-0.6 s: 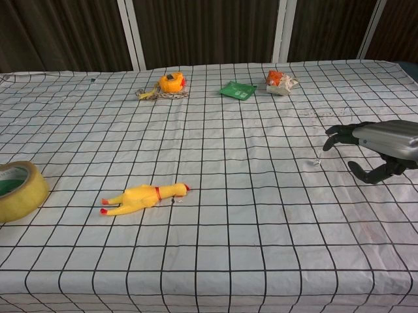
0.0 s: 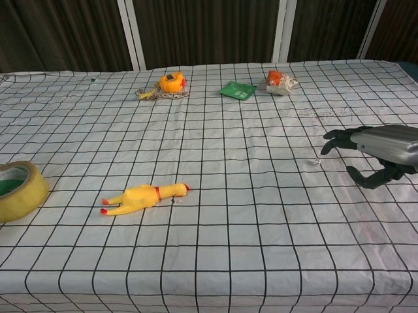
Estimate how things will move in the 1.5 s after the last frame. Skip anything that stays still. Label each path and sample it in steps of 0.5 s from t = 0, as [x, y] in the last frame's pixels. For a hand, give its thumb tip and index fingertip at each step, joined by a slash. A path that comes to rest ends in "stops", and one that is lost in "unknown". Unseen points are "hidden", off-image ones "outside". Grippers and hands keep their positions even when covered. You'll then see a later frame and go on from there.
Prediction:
robot hand: [347, 167]/[322, 154] [345, 170]/[319, 157] [348, 178]/[321, 166] [353, 186]/[323, 173]

